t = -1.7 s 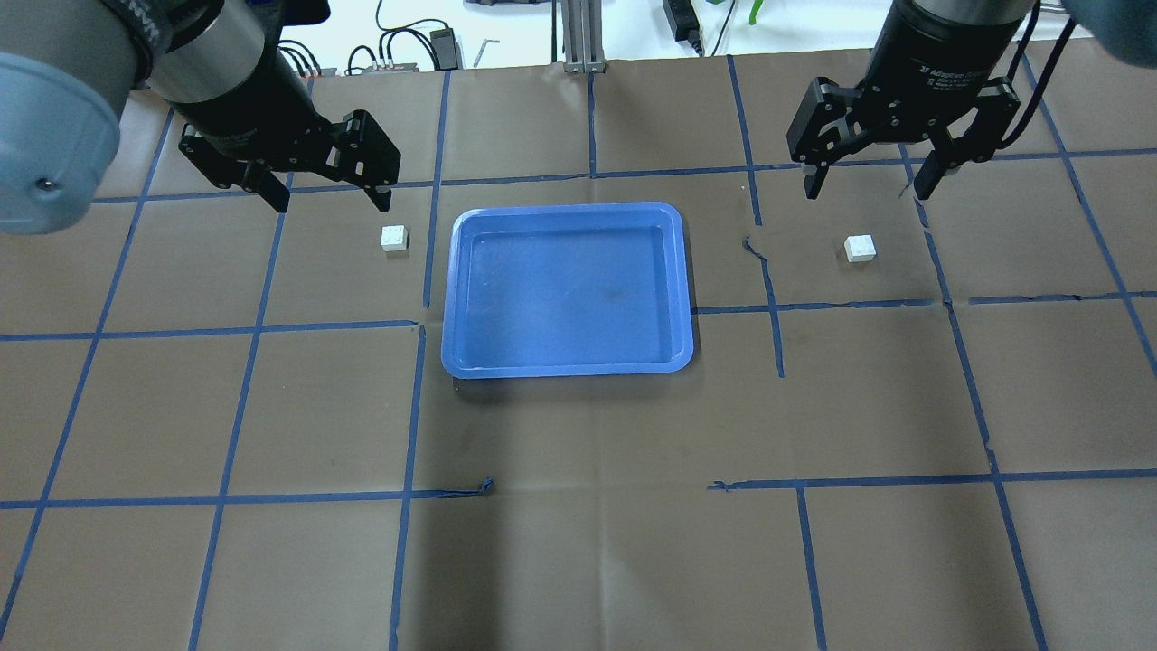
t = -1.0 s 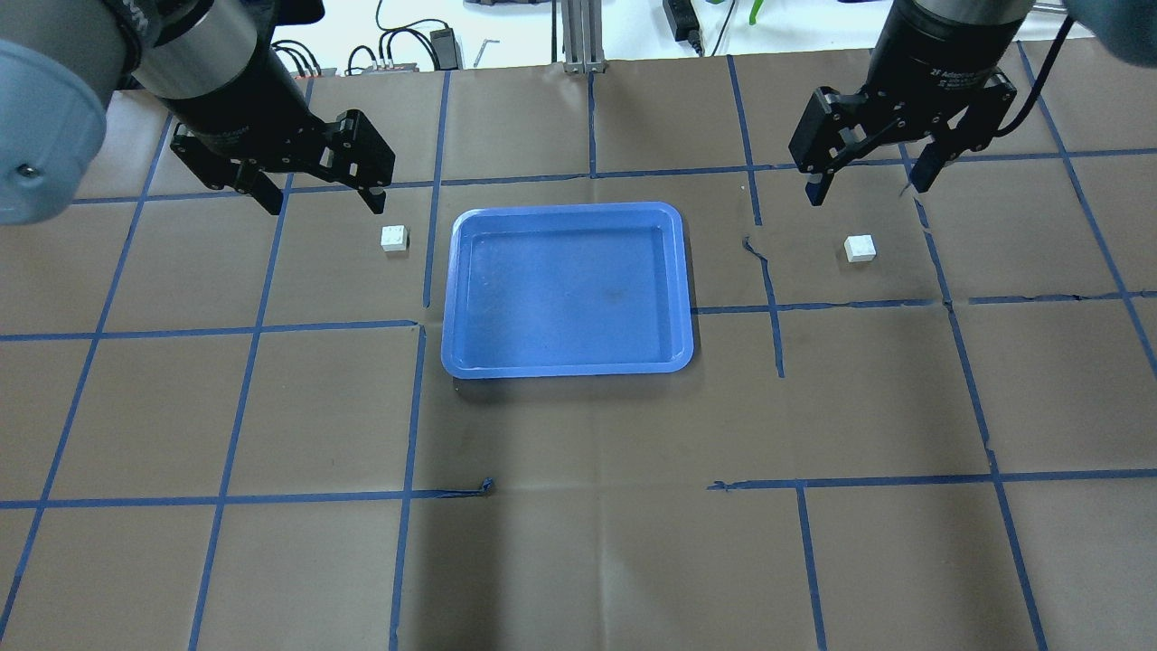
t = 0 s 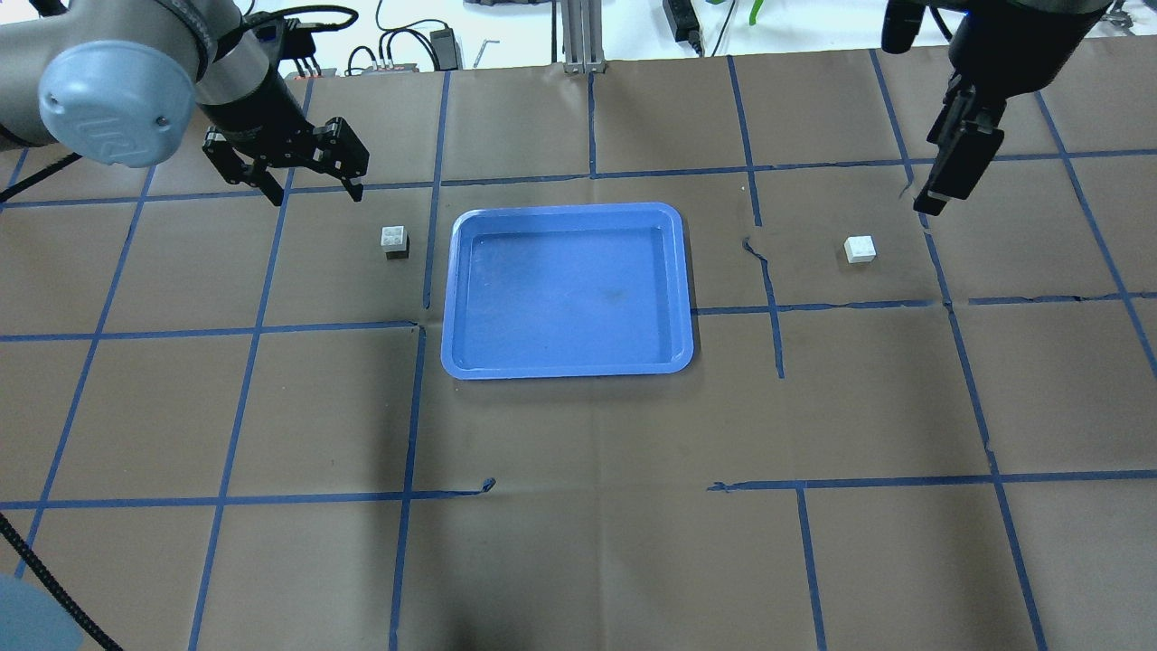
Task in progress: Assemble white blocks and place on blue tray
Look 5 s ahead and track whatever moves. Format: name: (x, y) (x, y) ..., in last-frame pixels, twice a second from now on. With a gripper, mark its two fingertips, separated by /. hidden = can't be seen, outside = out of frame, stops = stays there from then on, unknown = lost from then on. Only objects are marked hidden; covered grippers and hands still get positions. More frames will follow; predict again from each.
white block: (394, 239) (394, 239) (394, 239) (389, 238) (385, 235) (408, 227) (467, 251) (525, 274) (546, 286) stops
white block: (859, 248) (859, 248) (859, 248) (859, 248) (859, 248) (859, 248) (859, 248) (859, 248) (866, 234) (878, 213) (831, 212)
robot's left gripper: (285, 200)/(358, 195) (322, 219)/(385, 216) (350, 233)/(407, 230) (366, 247)/(407, 245) (376, 244)/(397, 243) (413, 232)/(433, 240) (499, 253)/(509, 272) (537, 275)/(537, 297) (549, 283)/(549, 305) (554, 267)/(553, 314) (523, 248)/(523, 311)
robot's right gripper: (924, 207)/(937, 144) (997, 189)/(973, 126) (964, 199)/(946, 143) (916, 234)/(902, 179) (888, 278)/(876, 223) (884, 283)/(871, 230) (872, 273)/(864, 236) (870, 264)/(864, 236) (873, 245)/(869, 224) (888, 223)/(884, 200) (889, 217)/(885, 194)

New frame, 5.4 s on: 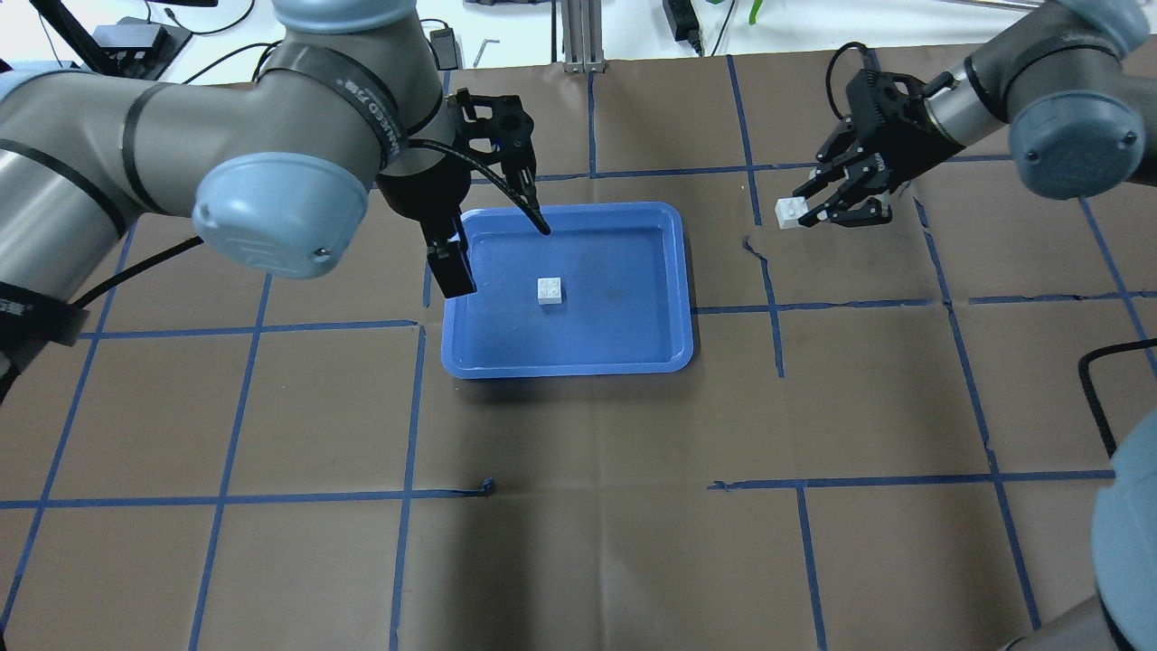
white block: (790, 212) (709, 226) (627, 240) (586, 257) (577, 277) (574, 281) (574, 282) (572, 283) (571, 286) stops
robot's left gripper: (451, 221)/(465, 291) (309, 227)/(347, 291) (262, 235)/(345, 262) (256, 223)/(351, 223) stops
robot's right gripper: (802, 221)/(797, 199) (672, 221)/(670, 198) (605, 245)/(604, 223) (595, 272)/(595, 251) (581, 288)/(581, 267) (580, 290)/(580, 269) (579, 289)/(579, 268) (578, 291)/(578, 271) (577, 295)/(578, 275) stops

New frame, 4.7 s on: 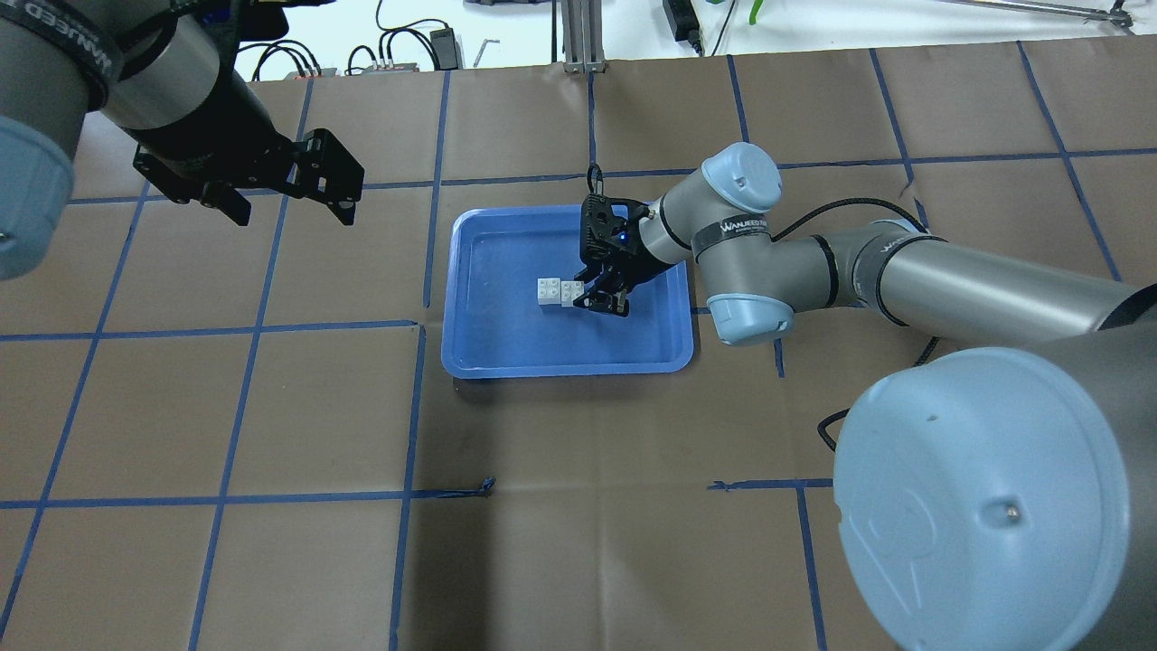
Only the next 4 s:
robot's right gripper: (578, 304)/(579, 283) (578, 302)/(578, 281) (577, 299)/(578, 278) (577, 302)/(578, 276) (577, 304)/(579, 267) (593, 277)/(606, 226) (633, 243)/(667, 199) (707, 237)/(768, 211) (794, 199)/(883, 191)

